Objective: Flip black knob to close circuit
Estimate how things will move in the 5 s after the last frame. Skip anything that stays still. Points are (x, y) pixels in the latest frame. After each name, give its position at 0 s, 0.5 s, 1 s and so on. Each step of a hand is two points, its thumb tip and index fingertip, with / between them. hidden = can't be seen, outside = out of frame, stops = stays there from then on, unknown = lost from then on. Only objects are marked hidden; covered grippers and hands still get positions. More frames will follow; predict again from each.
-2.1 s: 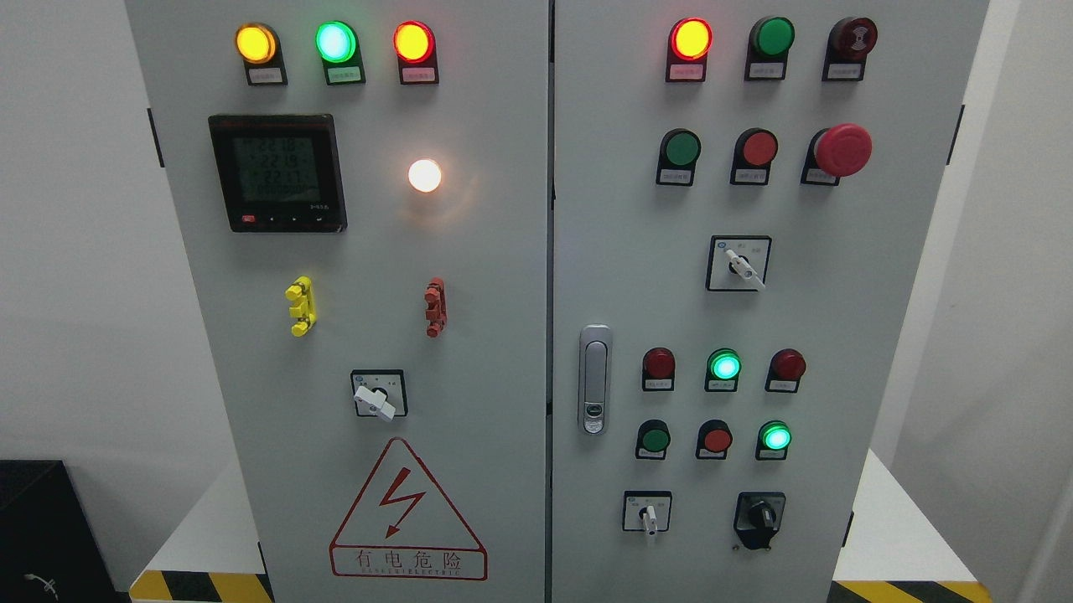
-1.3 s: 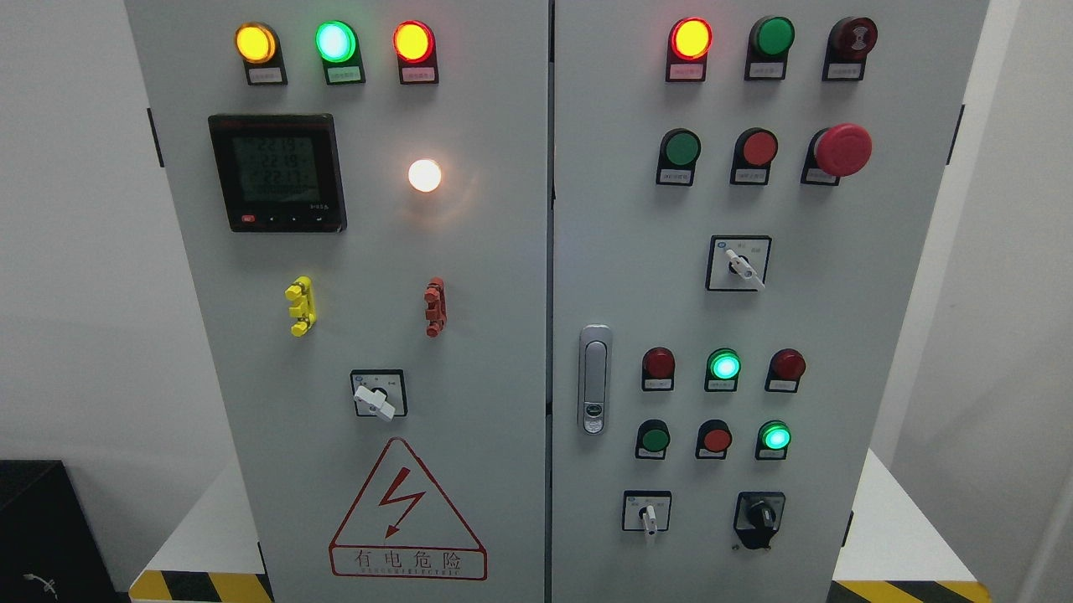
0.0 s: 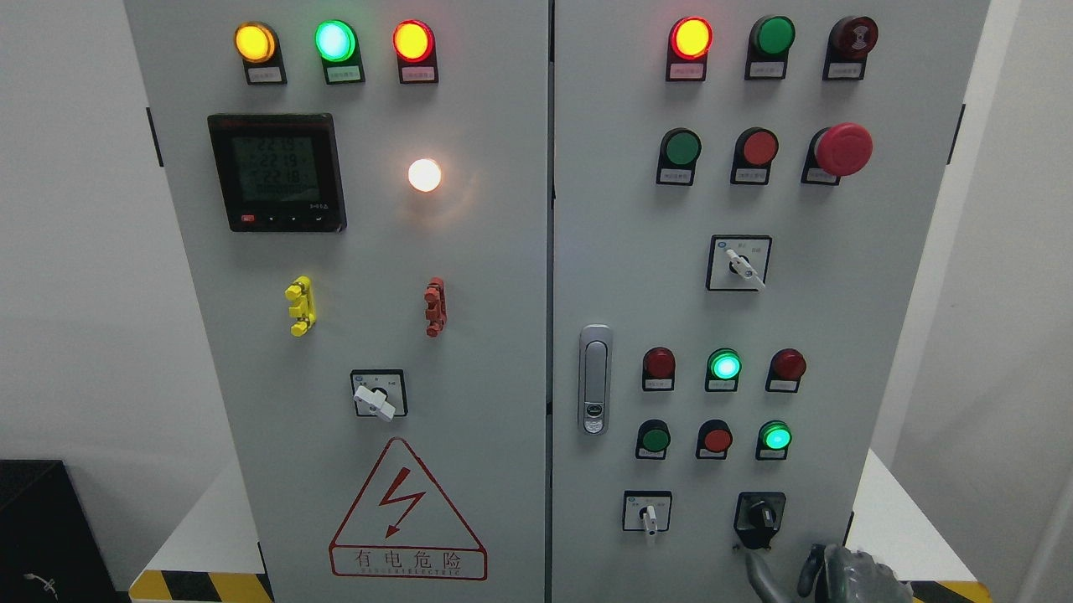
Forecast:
robot hand: (751, 554)/(803, 590) (750, 549)/(805, 582) (750, 543)/(807, 574) (752, 540)/(811, 571) (757, 538)/(815, 571) (762, 539)/(819, 570) (765, 538)/(823, 569) (766, 538)/(825, 569) (761, 536)/(817, 567) (743, 547)/(797, 578) outside

